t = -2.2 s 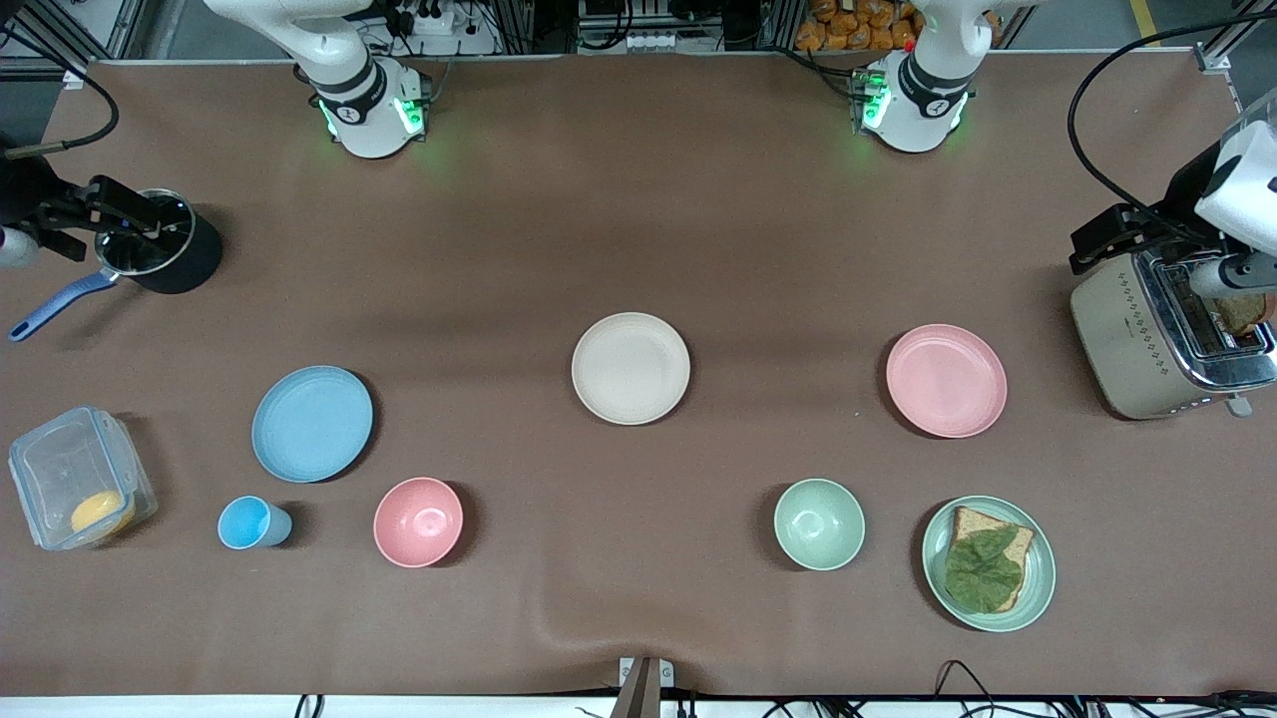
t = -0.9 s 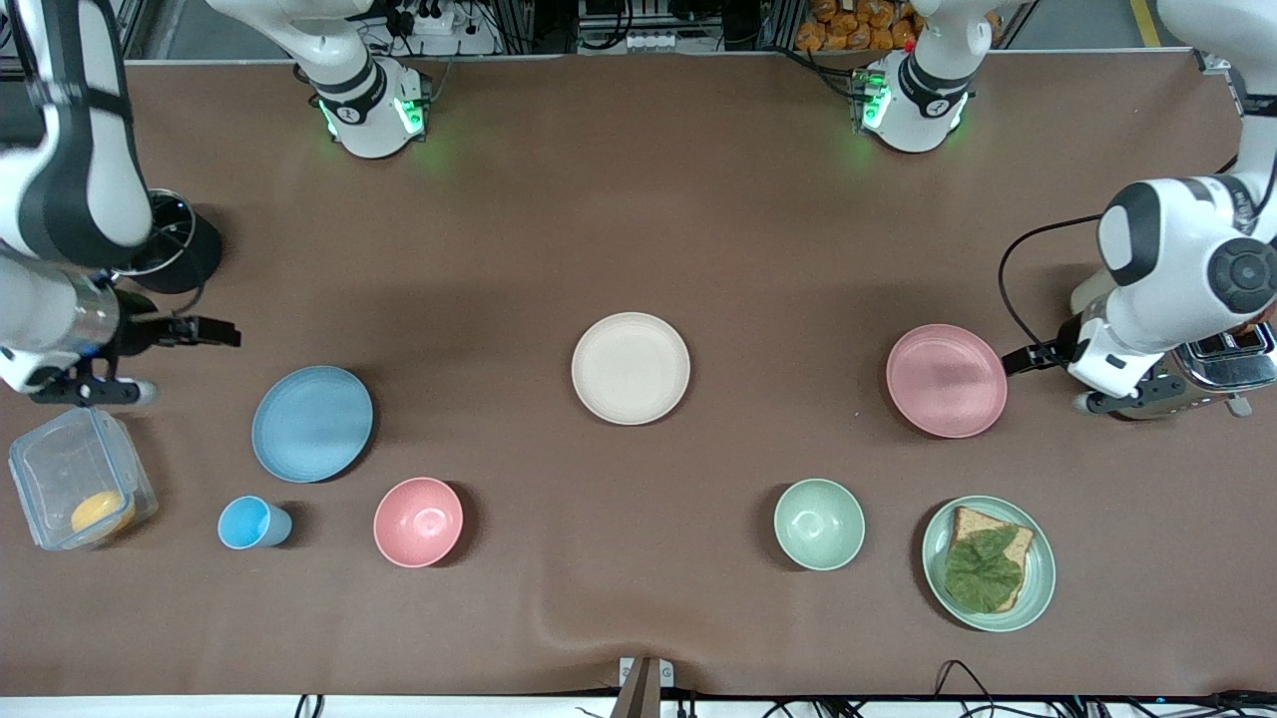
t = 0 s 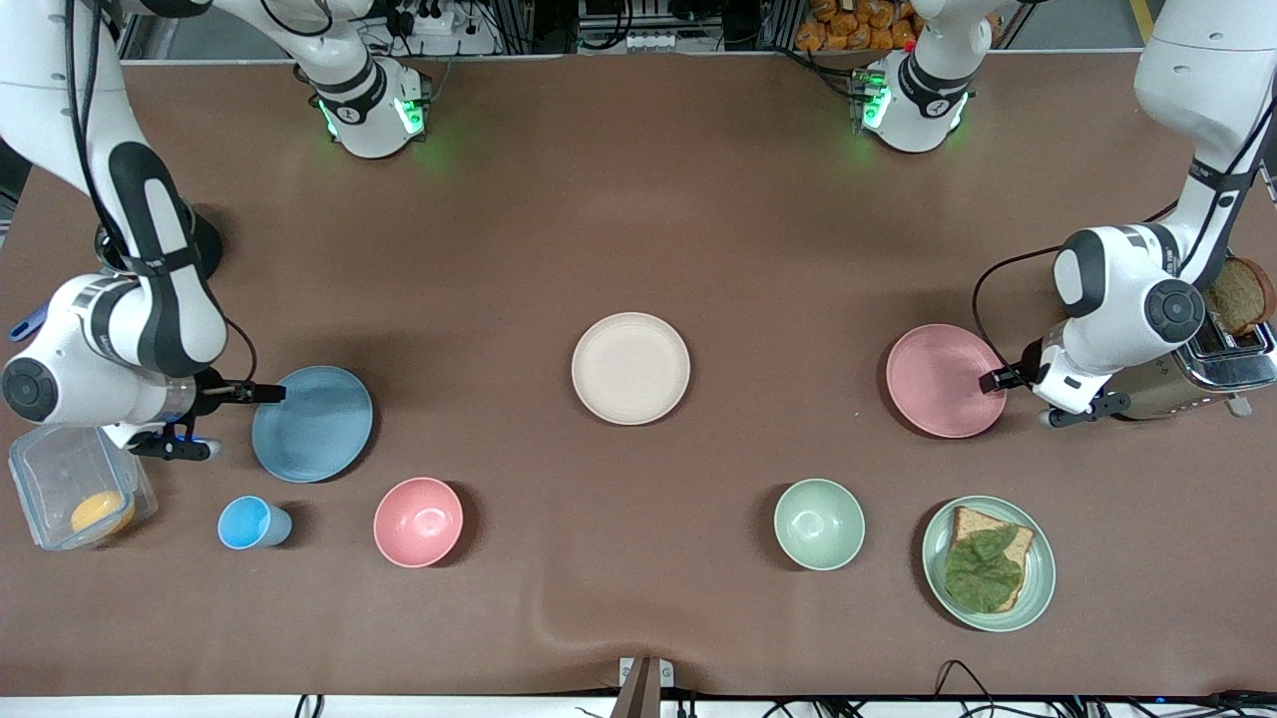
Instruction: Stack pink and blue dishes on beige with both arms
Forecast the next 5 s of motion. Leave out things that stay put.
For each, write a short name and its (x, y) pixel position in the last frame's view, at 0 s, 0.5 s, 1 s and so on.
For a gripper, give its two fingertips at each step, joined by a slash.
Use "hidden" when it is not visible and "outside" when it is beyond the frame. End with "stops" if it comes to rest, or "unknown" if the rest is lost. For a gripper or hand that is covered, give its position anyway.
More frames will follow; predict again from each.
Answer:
pink plate: (946, 381) (944, 401) (937, 394) (930, 387) (793, 362) (687, 347) (650, 351) (640, 356) (631, 360) stops
blue plate: (313, 423) (313, 423) (314, 424) (315, 425) (318, 425) (322, 418) (329, 406) (337, 398) (345, 389) stops
robot's left gripper: (984, 390)/(1017, 381) (996, 388)/(998, 388) (997, 393)/(999, 392) (997, 376)/(1000, 376) (845, 346)/(848, 345) (735, 320)/(738, 319) (698, 339)/(700, 338) (685, 342)/(687, 341) (678, 335)/(680, 335) (682, 339)/(684, 339) (688, 371)/(717, 354)
robot's right gripper: (232, 389)/(281, 393) (245, 408)/(292, 412) (247, 420)/(293, 421) (266, 424)/(280, 424) (268, 423)/(272, 423) (262, 416)/(265, 416) (281, 393)/(283, 393) (288, 386)/(291, 386) stops

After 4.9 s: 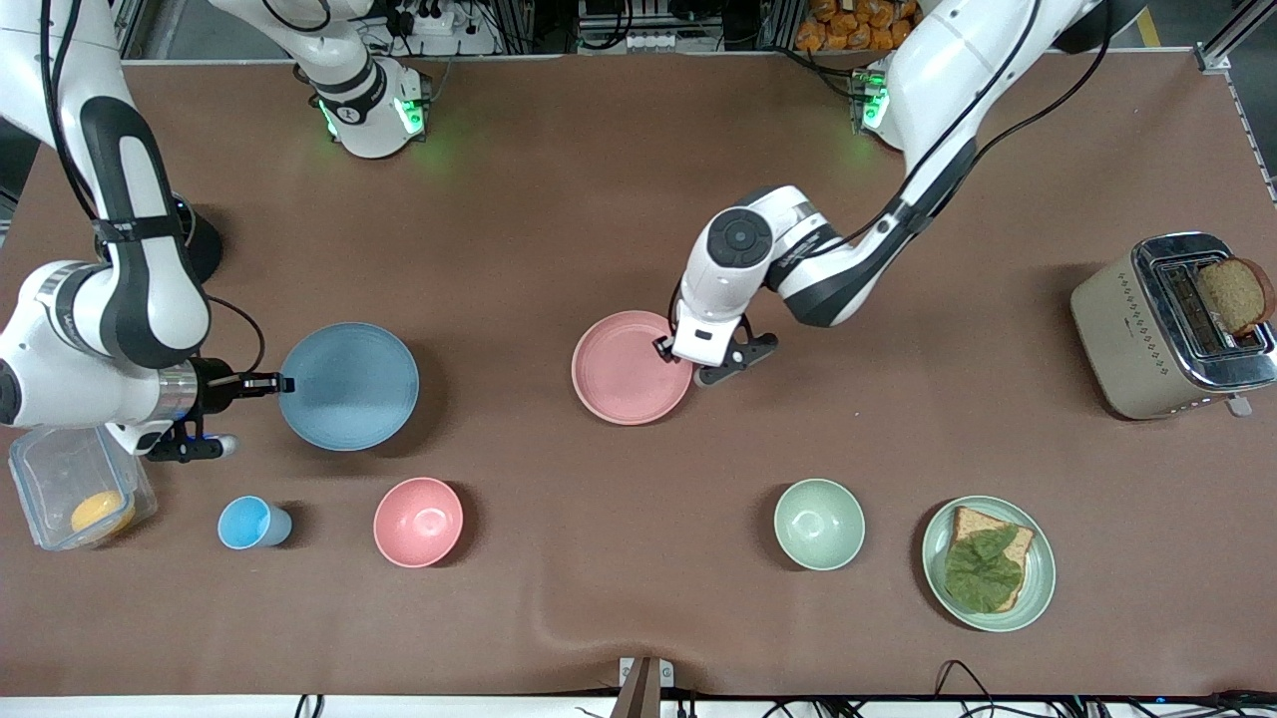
blue plate: (347, 387) (371, 381) (445, 362) (522, 362) (600, 366) (618, 366) (622, 366) stops
robot's left gripper: (676, 359)/(699, 347) (884, 400)/(941, 365) (998, 356)/(1065, 327) (1055, 307)/(1132, 290) (1035, 297)/(1113, 283) (1032, 294)/(1110, 284) (1041, 281)/(1121, 278) (1065, 269)/(1147, 264) (1061, 269)/(1143, 264) (1067, 259)/(1150, 254) (1076, 253)/(1161, 248)
robot's right gripper: (289, 385)/(292, 385) (312, 377)/(315, 377) (379, 359)/(382, 359) (489, 349)/(492, 349) (554, 353)/(557, 354) (562, 358)/(566, 358) (566, 356)/(569, 356) (570, 353)/(573, 353) (561, 353)/(577, 355) (457, 363)/(510, 367) (331, 378)/(387, 376)

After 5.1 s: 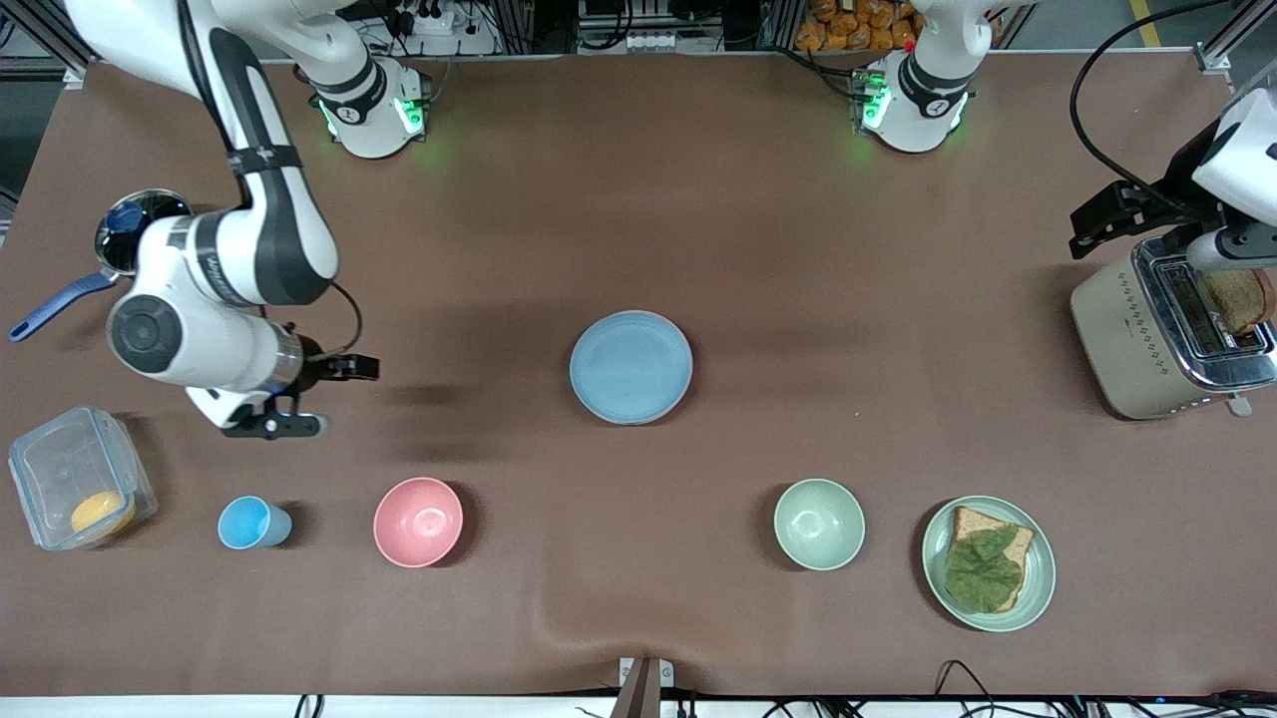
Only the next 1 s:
robot's right gripper: (319, 375)/(376, 374) (260, 330)/(319, 330) (177, 291)/(246, 289)

